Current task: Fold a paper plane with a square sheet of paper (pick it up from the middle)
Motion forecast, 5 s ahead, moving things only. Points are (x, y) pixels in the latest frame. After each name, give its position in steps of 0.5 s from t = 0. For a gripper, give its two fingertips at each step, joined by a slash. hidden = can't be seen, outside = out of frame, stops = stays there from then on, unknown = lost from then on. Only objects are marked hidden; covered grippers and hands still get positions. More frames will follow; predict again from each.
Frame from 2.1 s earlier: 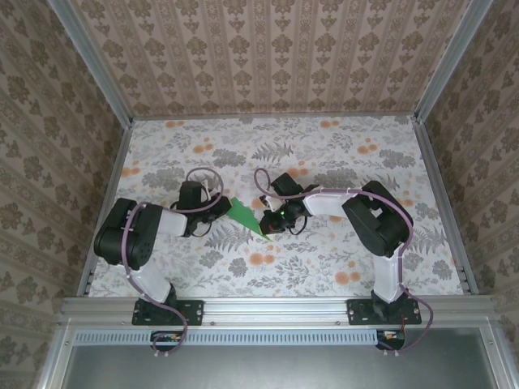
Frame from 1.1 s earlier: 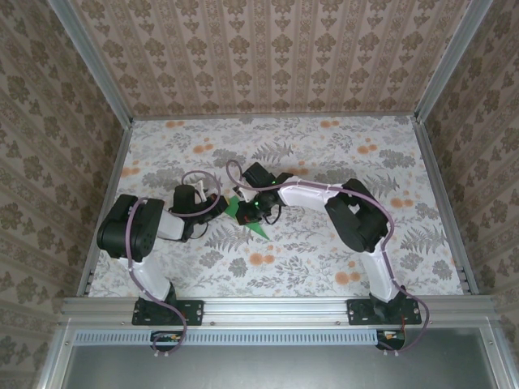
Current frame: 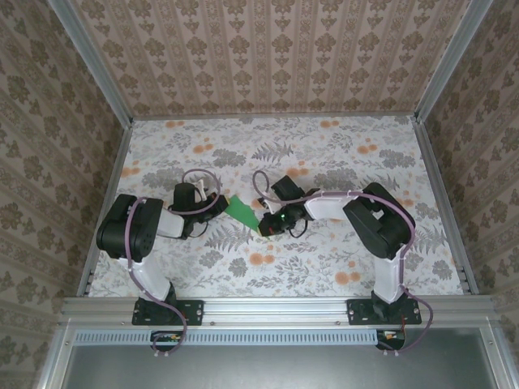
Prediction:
green paper plane: (244, 214) (244, 214) (242, 214) (240, 214) (238, 215) (237, 217) (242, 212) (253, 205) (260, 211) (264, 213) (264, 213)
robot's left gripper: (227, 202)/(227, 202) (226, 201)/(226, 201) (221, 200)/(233, 196) (224, 210)/(248, 207) (231, 213)/(249, 209) (226, 215)/(238, 211) (232, 213)/(232, 213) (256, 192)/(257, 191) (257, 212)/(257, 212) stops
robot's right gripper: (261, 235)/(261, 235) (273, 242)/(273, 242) (278, 219)/(293, 218) (298, 205)/(323, 207) (298, 202)/(323, 205) (297, 206)/(321, 208) (297, 206)/(320, 208) (300, 195)/(324, 199) (281, 212)/(294, 213) (263, 218)/(275, 218) (260, 225)/(272, 224)

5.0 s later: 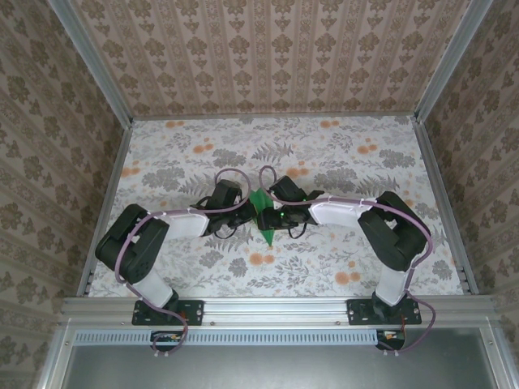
green paper plane: (264, 213) (264, 213) (265, 213) (265, 213) (270, 195) (276, 180) stops
robot's left gripper: (254, 212)/(254, 212) (255, 212)/(255, 212) (255, 211)/(255, 211) (254, 211)/(255, 211) (228, 205)/(242, 196) (206, 215)/(229, 204) (205, 216)/(228, 205) (201, 218)/(224, 206) (168, 194)/(194, 182) (139, 200)/(167, 190) (151, 186)/(179, 183)
robot's right gripper: (260, 225)/(272, 224) (260, 225)/(271, 224) (267, 224)/(274, 223) (266, 223)/(271, 223) (274, 204)/(276, 204) (281, 184)/(286, 184) (282, 188)/(286, 188) (282, 187)/(287, 187) (284, 157)/(304, 159) (361, 165)/(392, 174) (361, 180)/(391, 185)

